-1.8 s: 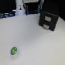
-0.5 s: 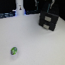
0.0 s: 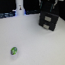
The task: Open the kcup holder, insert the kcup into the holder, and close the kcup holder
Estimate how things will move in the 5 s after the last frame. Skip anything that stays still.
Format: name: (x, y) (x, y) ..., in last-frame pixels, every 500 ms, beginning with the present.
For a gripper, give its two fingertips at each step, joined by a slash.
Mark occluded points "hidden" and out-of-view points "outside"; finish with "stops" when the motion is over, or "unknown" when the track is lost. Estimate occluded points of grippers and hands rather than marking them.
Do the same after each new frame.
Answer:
black k-cup holder drawer with silver handle: (49, 17) (49, 17) (49, 17) (49, 17) (49, 17) (49, 17) (49, 18) (48, 19) (48, 21) (48, 22) (47, 23)
robot gripper with teal finger pads: (41, 8)/(51, 11) (44, 10)/(53, 13) (44, 14)/(53, 17) (44, 18)/(53, 21) (45, 19)/(52, 22) (45, 19)/(51, 21) (45, 20)/(51, 22) (44, 23)/(50, 25) (42, 26)/(50, 28) (41, 28)/(49, 32) (39, 30)/(48, 35)

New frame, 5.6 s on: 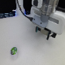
white k-cup with green lid: (14, 53) (14, 53) (14, 53) (14, 53) (14, 53) (14, 53) (14, 53) (14, 53) (14, 53) (16, 47) (21, 35)
robot gripper with teal finger pads: (36, 32)/(47, 40) (30, 34)/(39, 45) (22, 36)/(28, 49) (14, 40)/(16, 54) (11, 45)/(11, 61) (12, 49)/(12, 63) (13, 50)/(12, 61) (14, 51)/(13, 58) (14, 51)/(13, 57) (16, 44)/(15, 51) (20, 32)/(22, 39)

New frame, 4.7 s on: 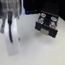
white k-cup with green lid: (17, 43) (24, 29) (34, 18) (42, 11) (48, 10) (52, 10) (52, 10) (50, 10) (48, 10) (48, 13) (48, 15)
robot gripper with teal finger pads: (17, 40)/(16, 47) (22, 26)/(25, 33) (31, 16)/(36, 21) (38, 10)/(45, 13) (44, 8)/(51, 11) (48, 8)/(55, 11) (48, 9)/(55, 11) (47, 8)/(53, 11) (45, 9)/(51, 12) (45, 12)/(51, 14) (45, 14)/(51, 16)

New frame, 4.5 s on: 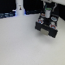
white k-cup with green lid: (48, 13) (48, 15) (48, 17) (48, 17) (48, 18) (47, 21) (47, 22) (47, 22) (47, 22) (47, 22) hidden
robot gripper with teal finger pads: (45, 12)/(51, 14) (45, 14)/(51, 16) (45, 16)/(51, 18) (45, 16)/(51, 18) (45, 17)/(51, 19) (45, 20)/(50, 22) (44, 18)/(52, 20) (44, 16)/(55, 19) (42, 18)/(54, 21) (41, 25)/(54, 30) (41, 31)/(54, 36)

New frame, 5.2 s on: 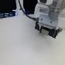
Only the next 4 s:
black k-cup holder drawer with silver handle: (47, 25) (47, 24) (47, 23) (48, 21) (48, 19) (49, 18) (49, 18) stops
robot gripper with teal finger pads: (41, 33)/(54, 38) (42, 33)/(54, 36) (43, 33)/(54, 34) (48, 30)/(57, 29) (50, 25)/(58, 24) (52, 22)/(59, 20) (54, 20)/(60, 18) (54, 19)/(61, 17) (54, 19)/(61, 17)

